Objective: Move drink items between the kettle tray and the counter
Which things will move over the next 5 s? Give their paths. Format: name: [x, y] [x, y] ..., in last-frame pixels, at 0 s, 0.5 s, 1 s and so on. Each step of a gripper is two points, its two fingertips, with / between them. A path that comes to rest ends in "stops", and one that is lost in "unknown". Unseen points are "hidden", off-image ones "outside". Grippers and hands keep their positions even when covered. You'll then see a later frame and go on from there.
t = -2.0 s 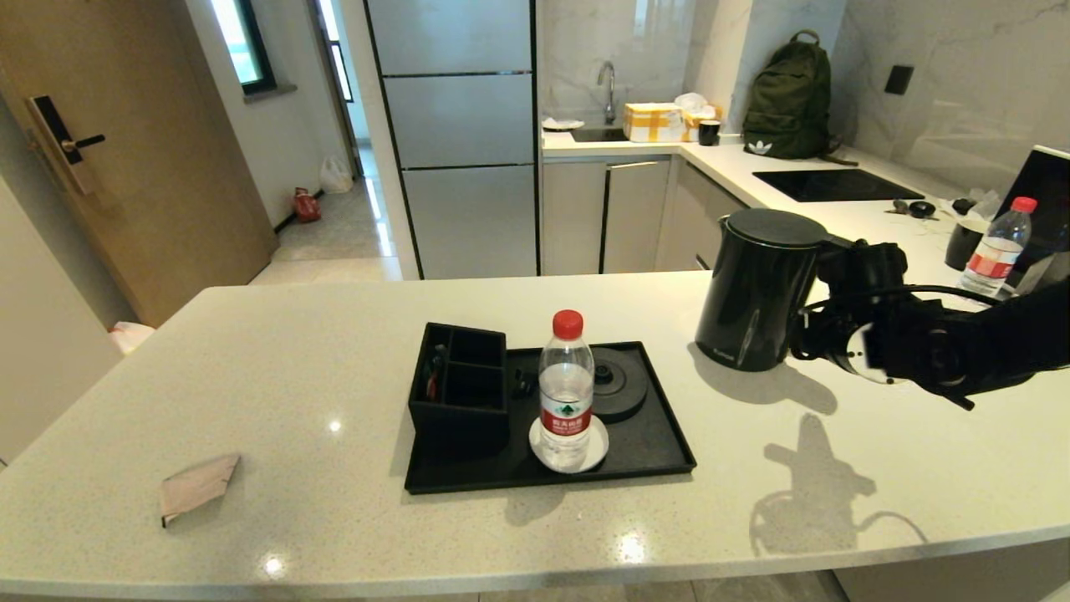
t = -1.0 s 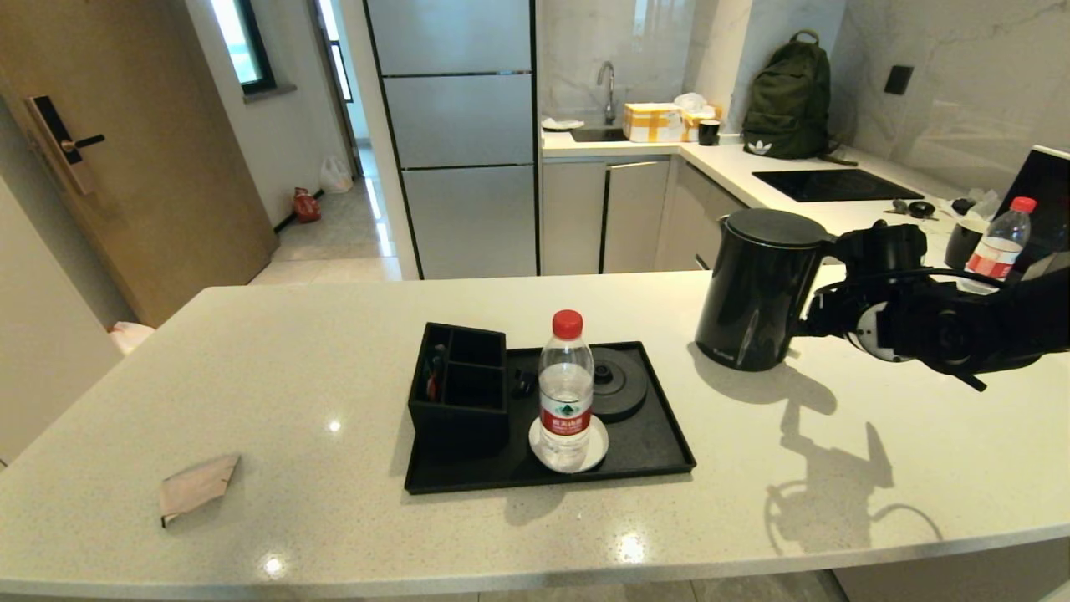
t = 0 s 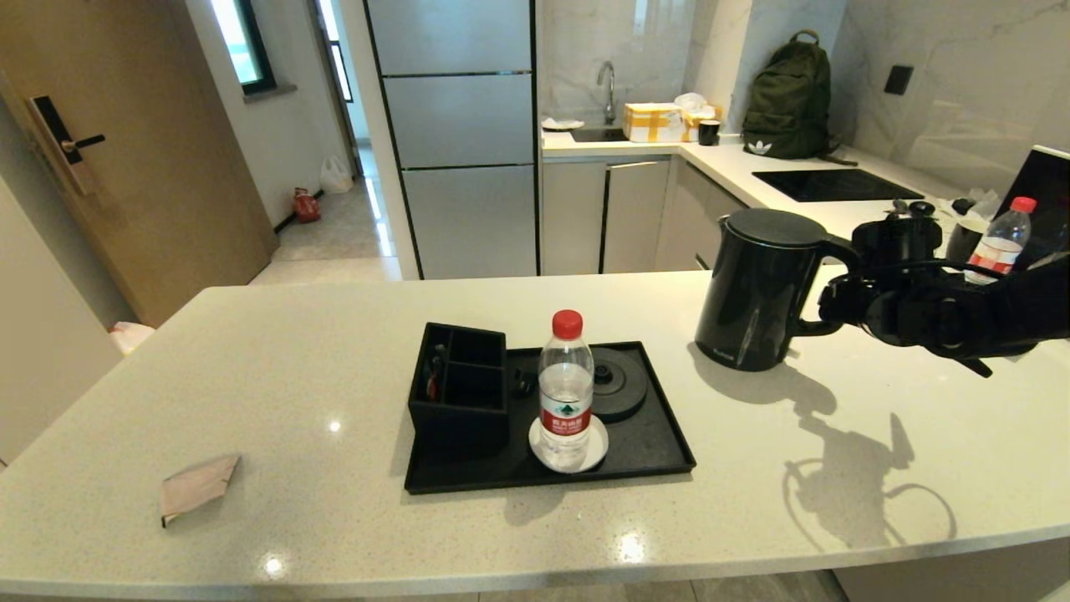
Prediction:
black electric kettle: [769, 288] [771, 288] [773, 289] [775, 290] [782, 293] [759, 258] [714, 265] [655, 314] [630, 325] [624, 316] [622, 312]
robot's right gripper: [824, 299]/[905, 319] [818, 298]/[897, 316] [822, 297]/[892, 313] [847, 302]/[863, 305] [848, 301]/[865, 305] [837, 243]/[856, 247] [783, 242]/[802, 246] [719, 280]/[735, 281] [676, 294]/[691, 293] [667, 296]/[680, 295] [662, 287]/[675, 286]

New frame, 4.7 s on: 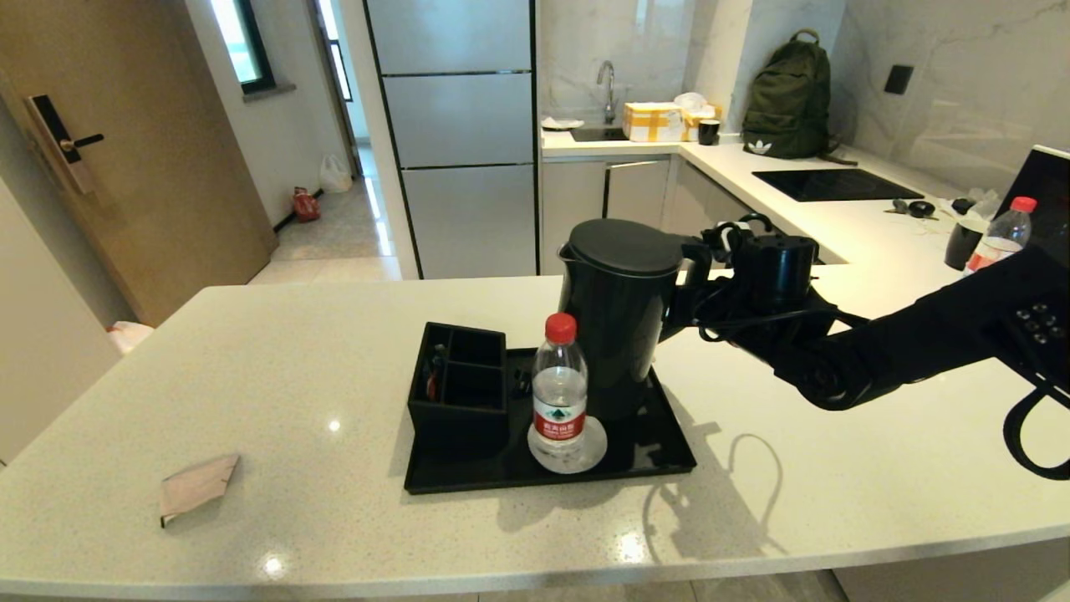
robot's right gripper: [662, 291]/[676, 290] [667, 284]/[680, 283] [674, 278]/[688, 278] [675, 278]/[689, 278] [662, 281]/[702, 280] [661, 291]/[715, 290] [673, 298]/[736, 298] [778, 255]/[862, 264] outside outside outside

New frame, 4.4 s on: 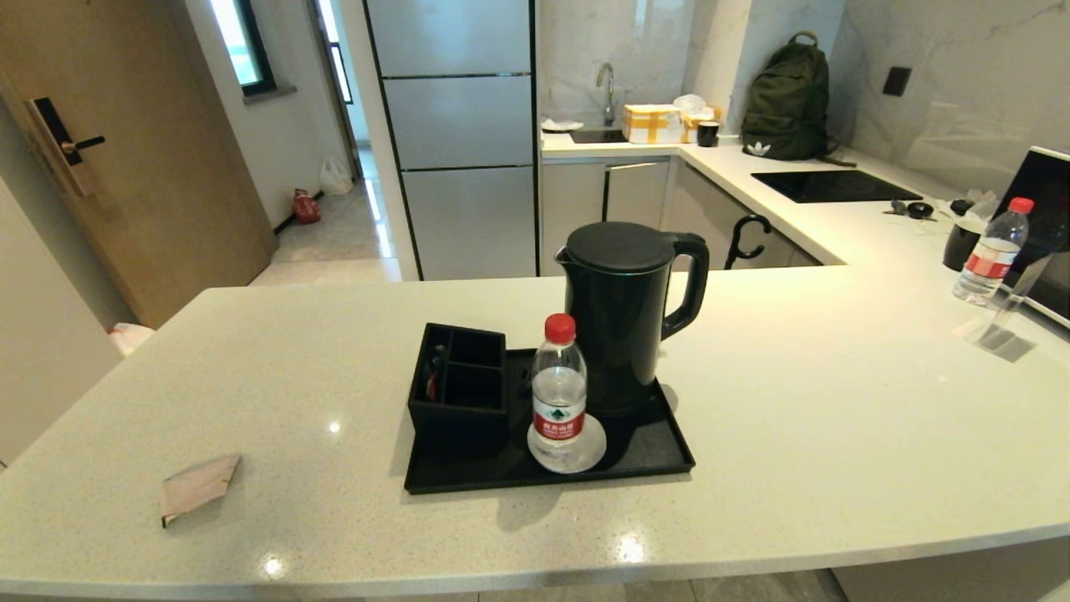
robot's left gripper: outside outside outside outside outside outside [40, 519]/[46, 519] [140, 441]/[145, 440] [127, 487]/[131, 485] [148, 493]/[152, 491] [124, 490]/[156, 476]

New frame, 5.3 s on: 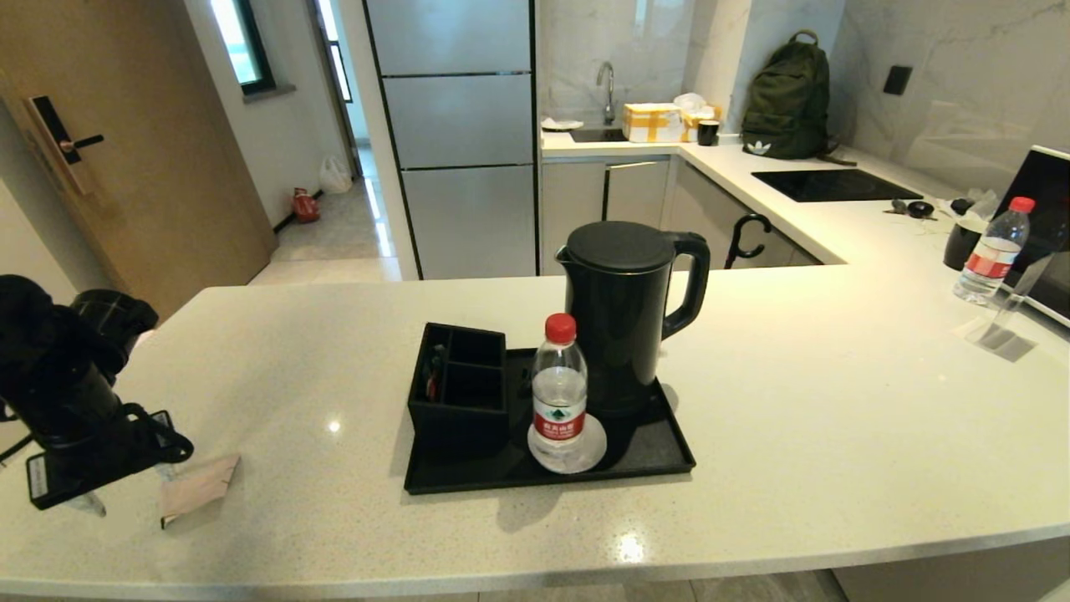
pale pink tea packet: [197, 487] [197, 487] [197, 487] [199, 485] [200, 477] [200, 468] [202, 455] [204, 451] stops
robot's left gripper: [95, 511]/[163, 484] [65, 543]/[169, 511] [61, 547]/[179, 519] [67, 546]/[185, 522] [99, 524]/[209, 501] [132, 497]/[233, 472] [139, 482]/[237, 453] [146, 475]/[241, 444] [154, 478]/[246, 443] [158, 469]/[246, 431] [160, 468]/[247, 427]

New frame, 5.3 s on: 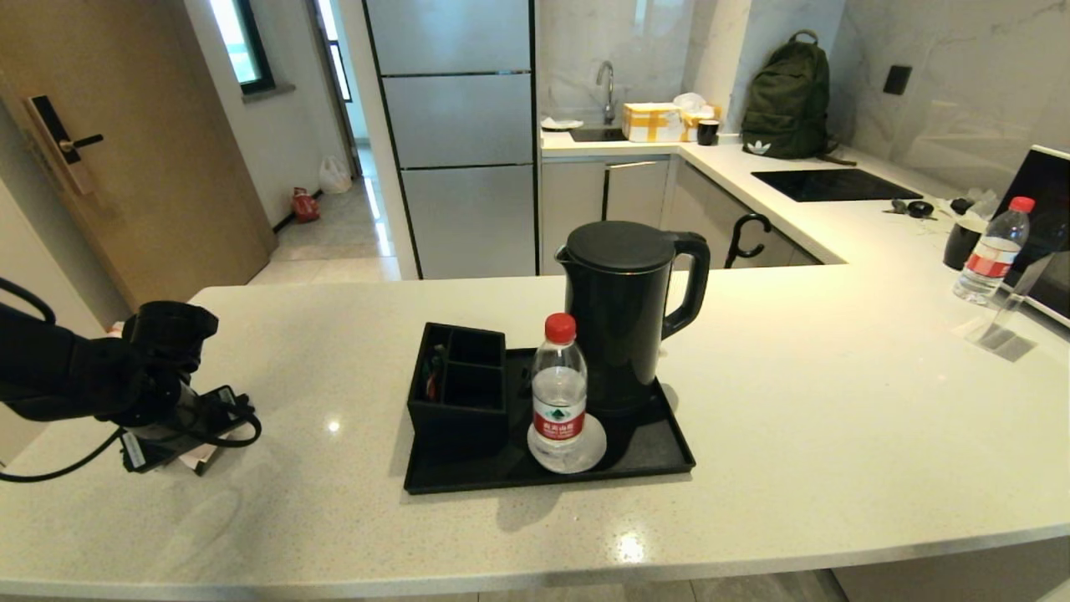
pale pink tea packet: [202, 441] [202, 441] [202, 435] [201, 426] [199, 416] [198, 411] stops
robot's left gripper: [154, 465]/[243, 424] [158, 464]/[245, 423] [163, 459]/[246, 415] [188, 449]/[230, 427] [207, 437]/[210, 435] [167, 409]/[171, 408] [125, 405]/[176, 391] [91, 399]/[172, 398] [132, 402]/[216, 395] [133, 402]/[219, 394] [147, 414]/[230, 407]

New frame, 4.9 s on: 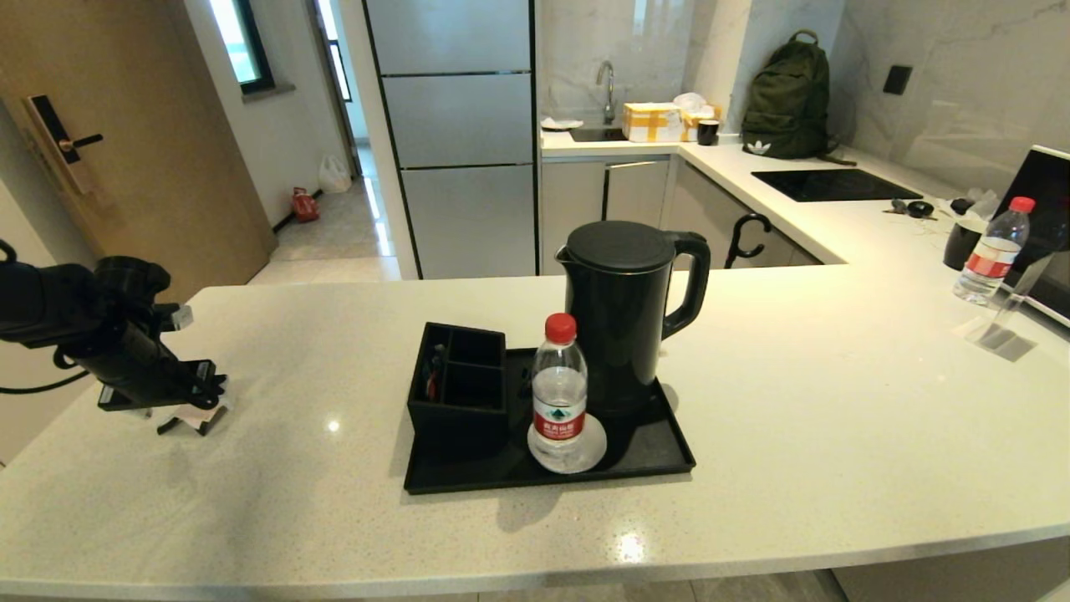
pale pink tea packet: [197, 406] [197, 406] [198, 407] [198, 410] [195, 416] [198, 409] [221, 371] [298, 328] [443, 329] [462, 330] [481, 331]
robot's left gripper: [147, 413]/[230, 406] [147, 420]/[229, 413] [154, 424]/[234, 416] [172, 424]/[232, 418] [190, 435]/[226, 430] [212, 398]/[215, 398] [224, 364]/[227, 363] [325, 304]/[327, 303] [450, 320]/[452, 318] [483, 357]/[486, 355] [484, 321]/[487, 320]

